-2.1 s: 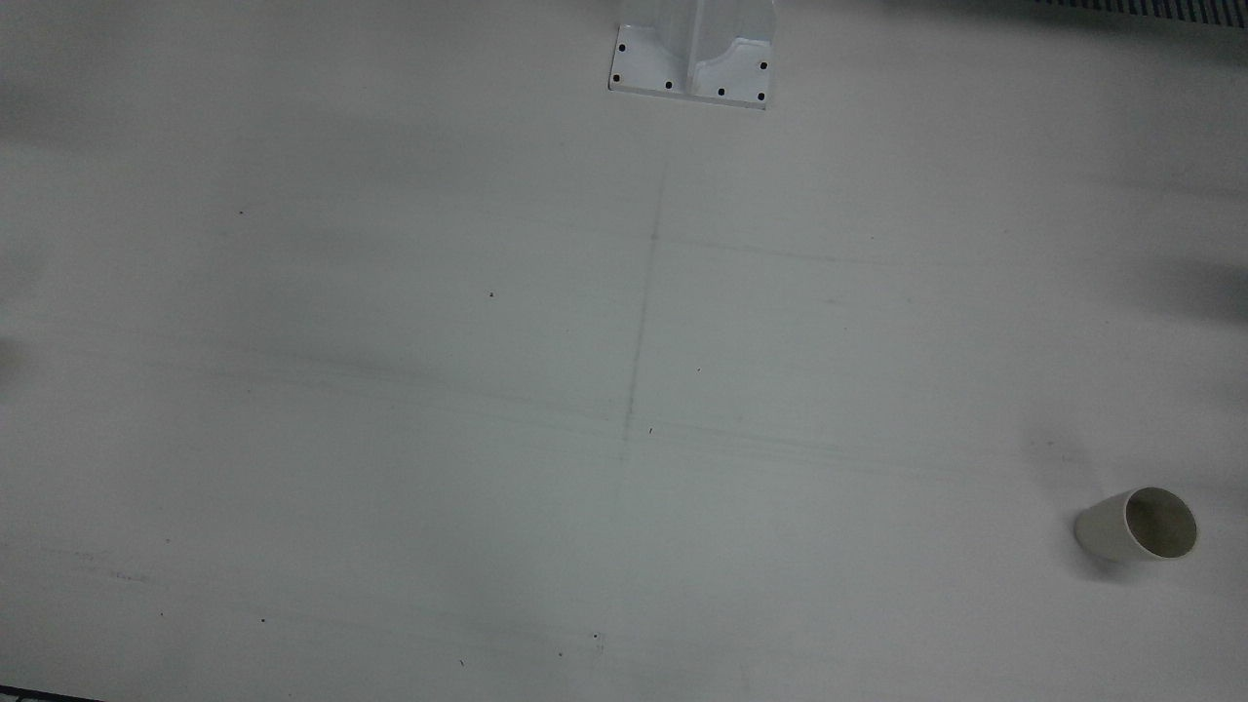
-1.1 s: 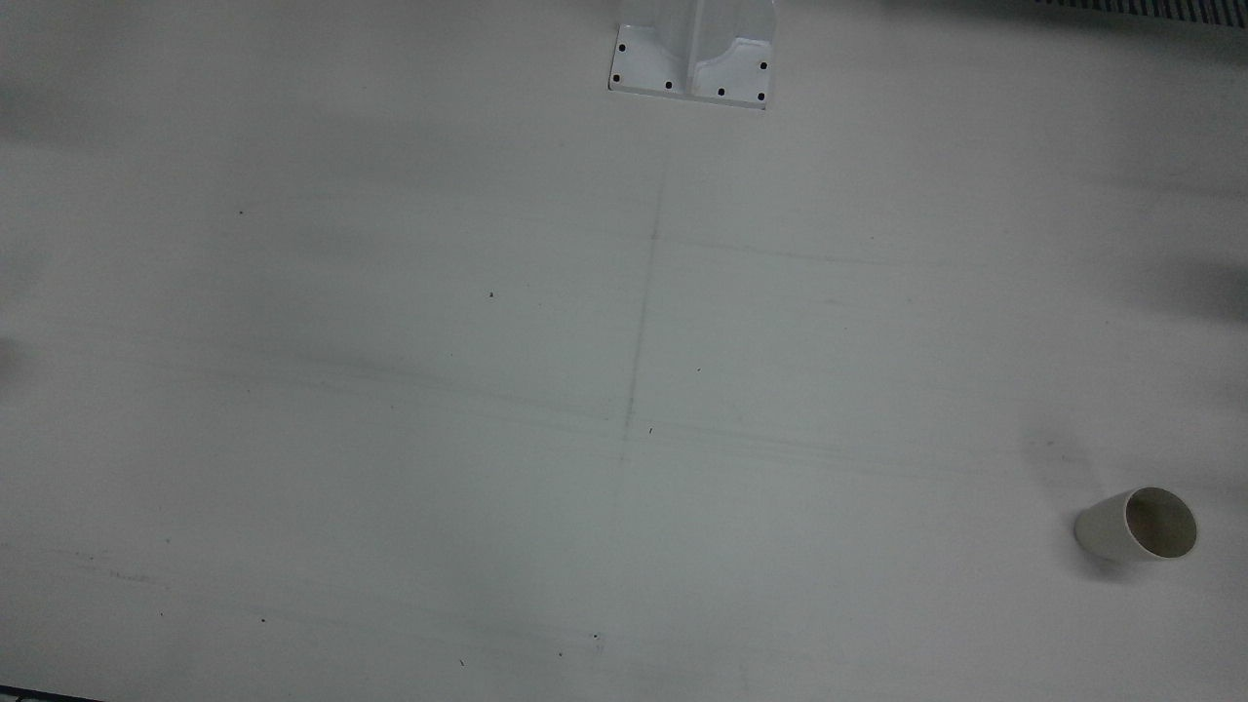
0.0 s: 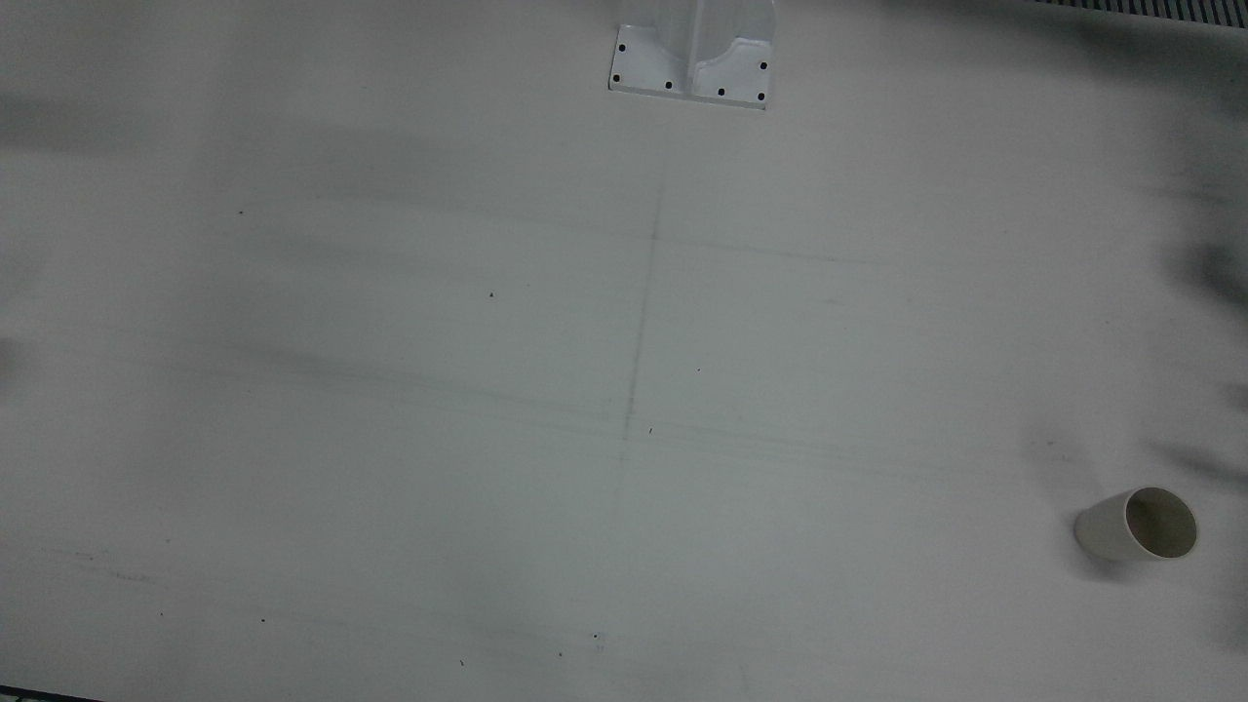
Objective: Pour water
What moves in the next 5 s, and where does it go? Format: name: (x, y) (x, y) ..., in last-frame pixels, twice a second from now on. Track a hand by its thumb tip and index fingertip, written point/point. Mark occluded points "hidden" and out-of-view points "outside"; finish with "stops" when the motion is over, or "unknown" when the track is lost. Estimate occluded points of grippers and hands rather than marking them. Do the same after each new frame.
beige cup: (1137, 525) (1137, 525) (1137, 525) (1137, 525) (1137, 525) (1136, 523) (1136, 521) (1132, 517) (1117, 507) (1123, 502) (1128, 497)
right robot hand: outside outside outside (1109, 436)/(1154, 627) (1099, 439)/(1125, 605) (1092, 450)/(1108, 584) (1087, 470)/(1106, 566) (1080, 485)/(1101, 548) (1067, 474)/(1084, 540) (1070, 469)/(1089, 537) (1074, 463)/(1095, 533)

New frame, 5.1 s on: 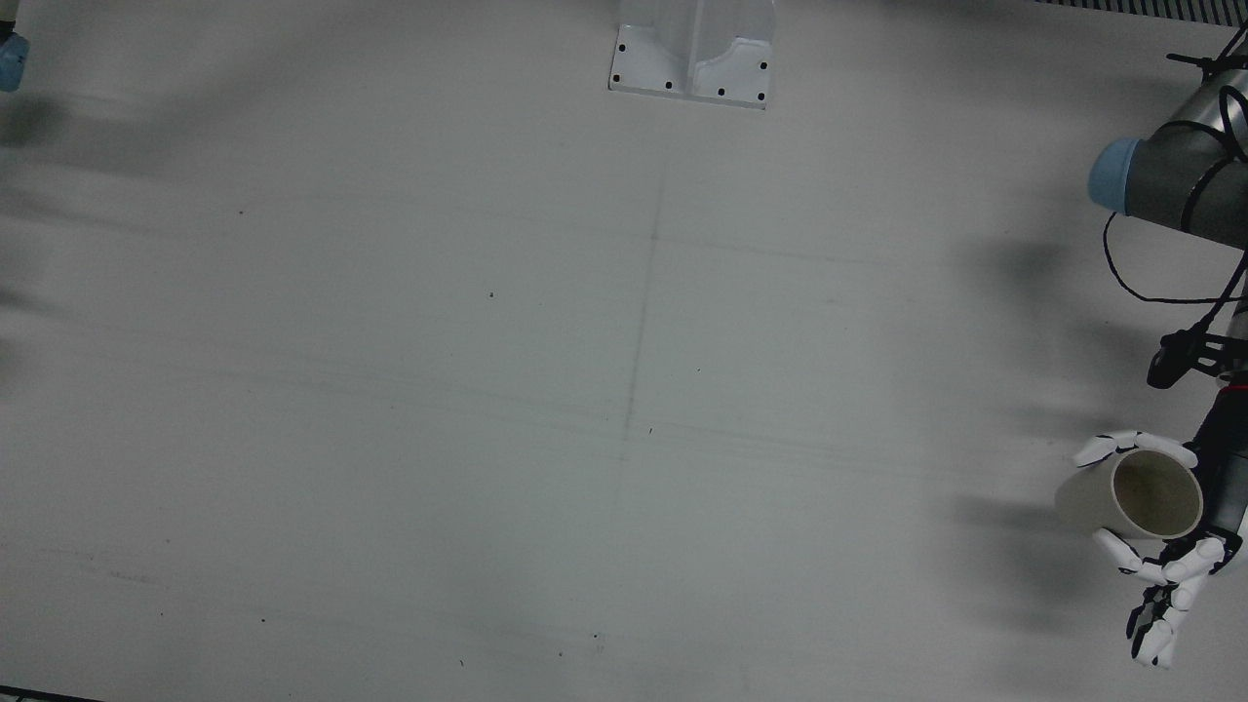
beige cup: (1129, 495) (1133, 497) (1138, 499) (1144, 503) (1137, 499) (1130, 495) (1010, 463) (791, 405) (651, 372) (599, 367) (546, 362)
right robot hand: (1074, 462)/(1096, 532) (1079, 465)/(1100, 534) (1085, 468)/(1104, 536) (1092, 474)/(1109, 540) (1085, 470)/(1101, 536) (1078, 466)/(1094, 532) (969, 430)/(973, 497) (772, 365)/(752, 433) (646, 329)/(613, 397) (598, 323)/(561, 392) (550, 317)/(509, 387)

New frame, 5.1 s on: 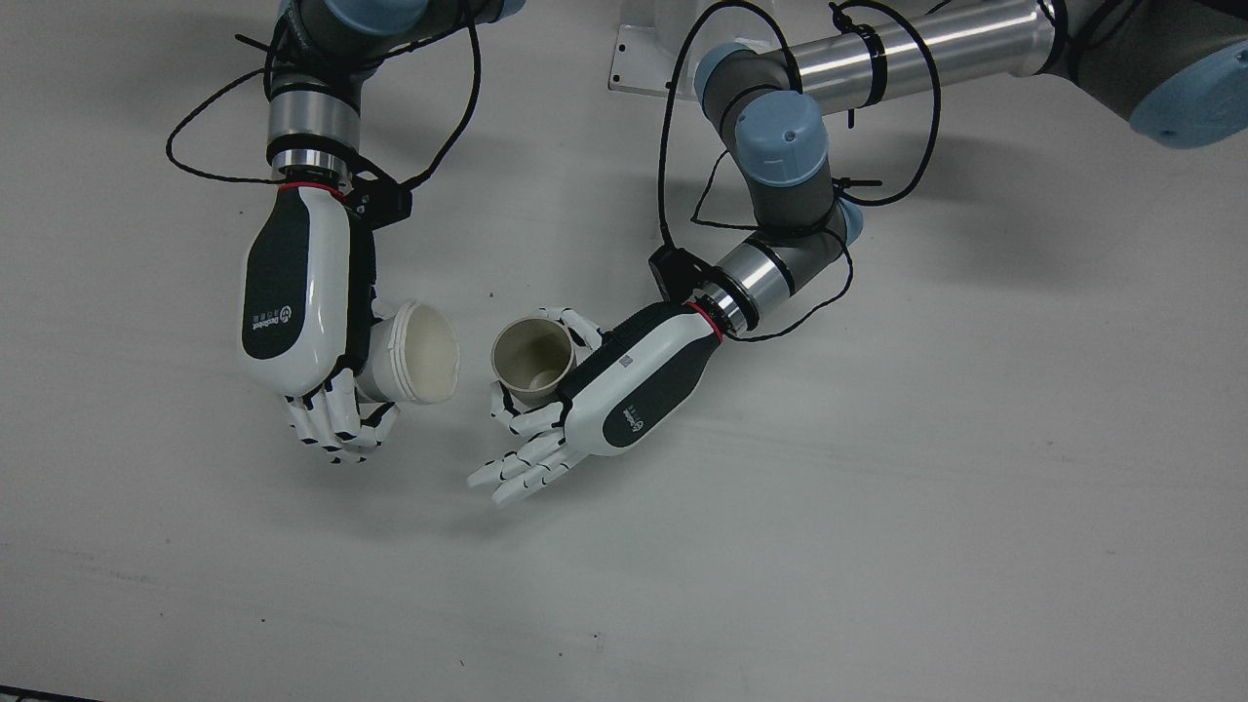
beige cup: (532, 361) (657, 414) (781, 467) (906, 520) (1052, 543) (1135, 557) (1139, 559) (1143, 562) stops
right robot hand: (538, 316)/(495, 386) (644, 374)/(618, 442) (750, 432)/(742, 498) (858, 489)/(866, 553) (1001, 517)/(1017, 576) (1081, 530)/(1110, 604) (1084, 524)/(1128, 640) (1095, 518)/(1150, 668) (1151, 517)/(1196, 664) (1207, 515)/(1243, 660) outside

